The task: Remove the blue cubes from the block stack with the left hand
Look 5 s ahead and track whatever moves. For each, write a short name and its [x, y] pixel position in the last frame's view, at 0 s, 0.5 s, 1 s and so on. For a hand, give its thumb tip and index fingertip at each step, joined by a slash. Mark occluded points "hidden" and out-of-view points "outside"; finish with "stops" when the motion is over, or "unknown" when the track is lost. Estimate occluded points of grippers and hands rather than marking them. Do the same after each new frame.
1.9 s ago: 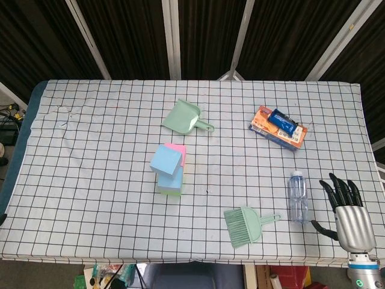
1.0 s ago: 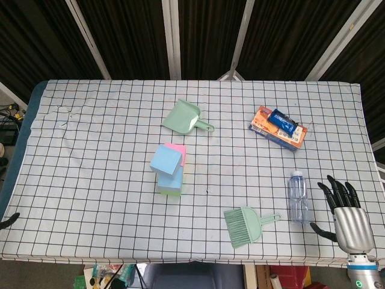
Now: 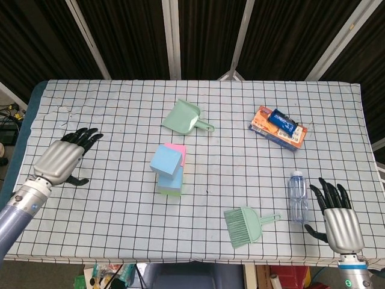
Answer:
light blue cube: [166, 161] [166, 161] [166, 161] [166, 162] [164, 163] [155, 168] [144, 195] [147, 206] [149, 177] [125, 129] [95, 147]
light blue cube: [170, 178] [170, 178] [170, 178] [170, 178] [170, 178] [170, 178] [170, 178] [170, 178] [174, 163] [179, 133] [177, 136]
pink cube: [174, 157] [174, 157] [174, 157] [174, 157] [174, 157] [174, 157] [174, 157] [174, 157] [179, 142] [186, 109] [177, 107]
green cube: [171, 184] [171, 184] [171, 184] [171, 184] [171, 184] [171, 184] [171, 184] [171, 184] [170, 181] [168, 174] [168, 174]
left robot hand: [88, 181]/[102, 135] [124, 181]/[143, 138] [150, 183]/[171, 141] [160, 179]/[179, 139] [162, 179]/[180, 143] [154, 182]/[169, 148] [142, 208]/[159, 174] [144, 218]/[163, 187] [147, 191]/[166, 161] [124, 146]/[142, 111] [92, 163]/[108, 129]
right robot hand: [306, 226]/[310, 185] [307, 225]/[313, 185] [309, 224]/[315, 183] [311, 223]/[318, 183] [311, 223]/[318, 183] [310, 223]/[316, 183] [308, 223]/[313, 183] stops

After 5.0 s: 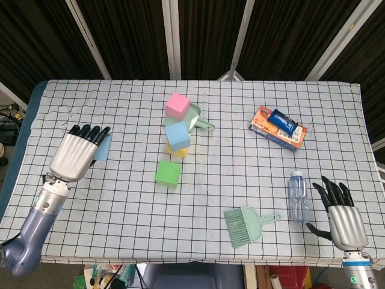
light blue cube: [96, 146] [79, 164] hidden [75, 169] stops
light blue cube: [177, 136] [177, 136] [177, 136] [177, 136] [177, 136] [177, 136] [177, 136] [177, 140] [168, 132] [118, 129] [118, 130]
left robot hand: [93, 163]/[109, 128] [80, 176]/[91, 144] [95, 177]/[107, 139] [132, 162]/[146, 122] [152, 152]/[164, 112] [165, 154]/[178, 117] [179, 157]/[192, 120] [180, 155]/[192, 123] [170, 146]/[186, 111] [117, 143]/[138, 111] [125, 144]/[144, 109]
right robot hand: [307, 224]/[313, 183] [308, 224]/[313, 183] [307, 224]/[312, 183] [309, 222]/[315, 182] [311, 219]/[318, 180] stops

